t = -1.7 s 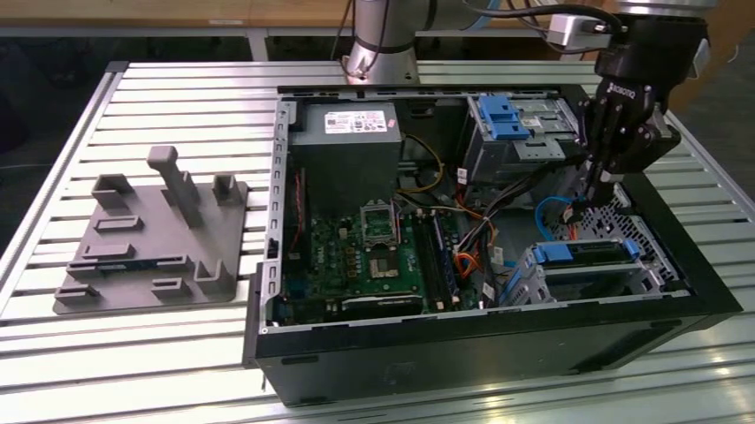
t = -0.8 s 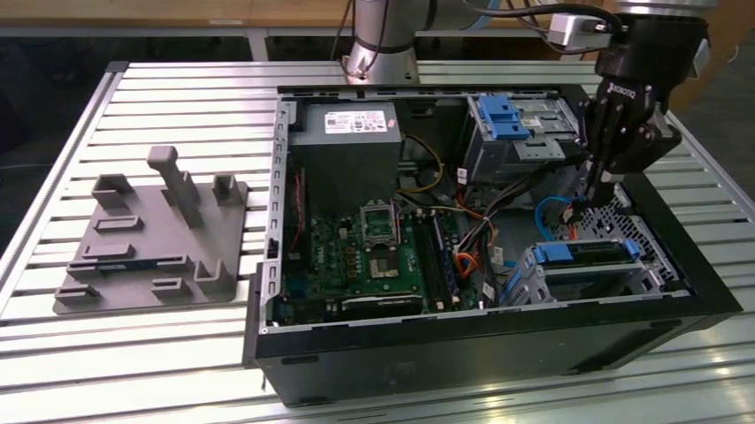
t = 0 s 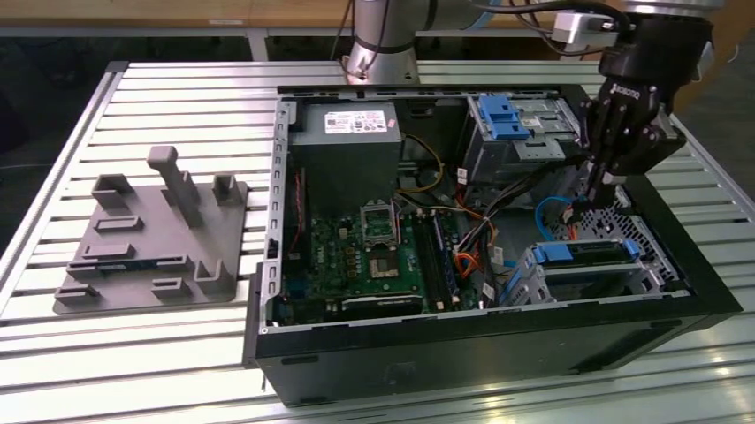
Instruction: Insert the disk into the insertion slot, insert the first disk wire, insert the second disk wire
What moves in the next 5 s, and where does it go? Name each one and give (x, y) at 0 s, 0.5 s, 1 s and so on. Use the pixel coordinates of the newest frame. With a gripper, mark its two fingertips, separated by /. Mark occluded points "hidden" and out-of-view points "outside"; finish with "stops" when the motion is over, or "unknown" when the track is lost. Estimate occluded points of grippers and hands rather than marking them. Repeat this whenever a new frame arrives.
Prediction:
gripper: (594, 202)/(597, 205) (593, 203)/(596, 206) (595, 209)/(599, 212) (590, 204)/(593, 208) (588, 202)/(591, 206) (590, 206)/(593, 209) (595, 215)/(598, 219) (600, 223)/(603, 228) (602, 227)/(605, 231) stops

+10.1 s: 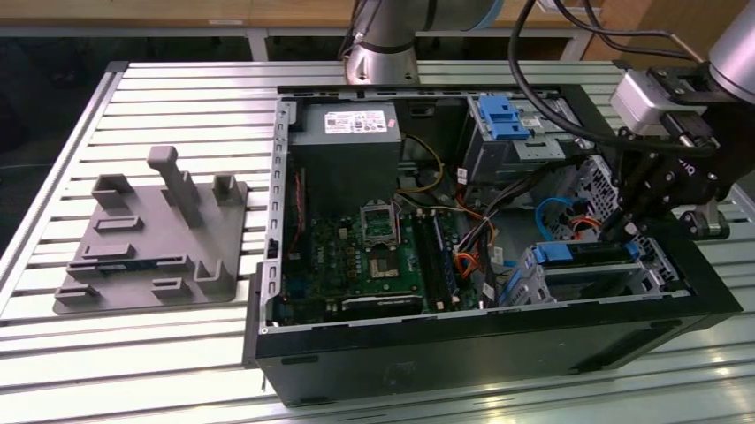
gripper: (611, 236)/(614, 241) (611, 237)/(614, 243) (609, 241)/(612, 246) (607, 242)/(610, 248) (607, 243)/(609, 248) (605, 245)/(608, 250) (605, 245)/(608, 251) (605, 235)/(615, 253) (613, 222)/(625, 243) (619, 213)/(632, 235) (619, 212)/(631, 234)

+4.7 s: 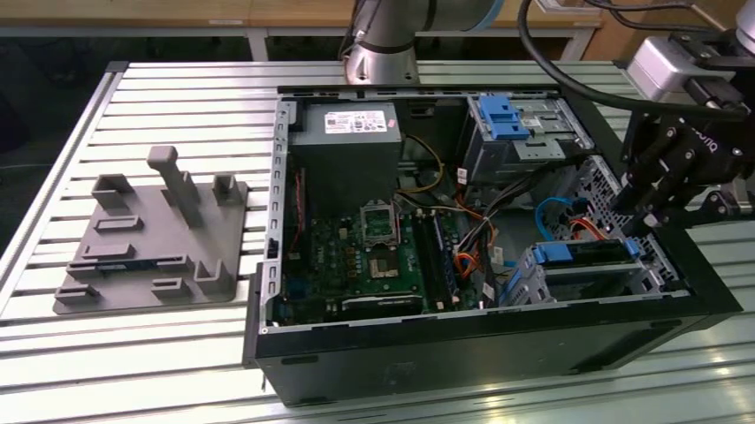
gripper: (619, 213)/(632, 234) (619, 212)/(631, 234) (619, 212)/(631, 233) (617, 210)/(630, 231) (612, 202)/(625, 222) (603, 189)/(616, 207) (603, 191)/(616, 208) (600, 193)/(614, 209) (592, 191)/(606, 206) (594, 197)/(609, 212) (587, 199)/(603, 214)

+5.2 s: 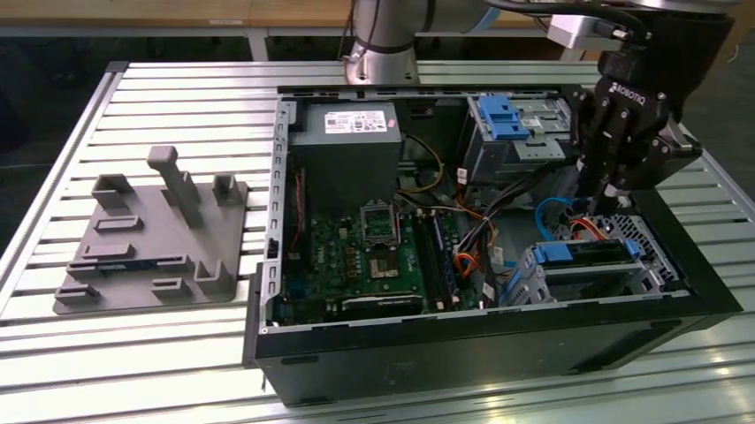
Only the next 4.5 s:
gripper: (582, 200)/(597, 215) (576, 200)/(592, 215) (574, 199)/(589, 213) (574, 200)/(591, 214) (573, 202)/(589, 215) (571, 202)/(587, 215) stops

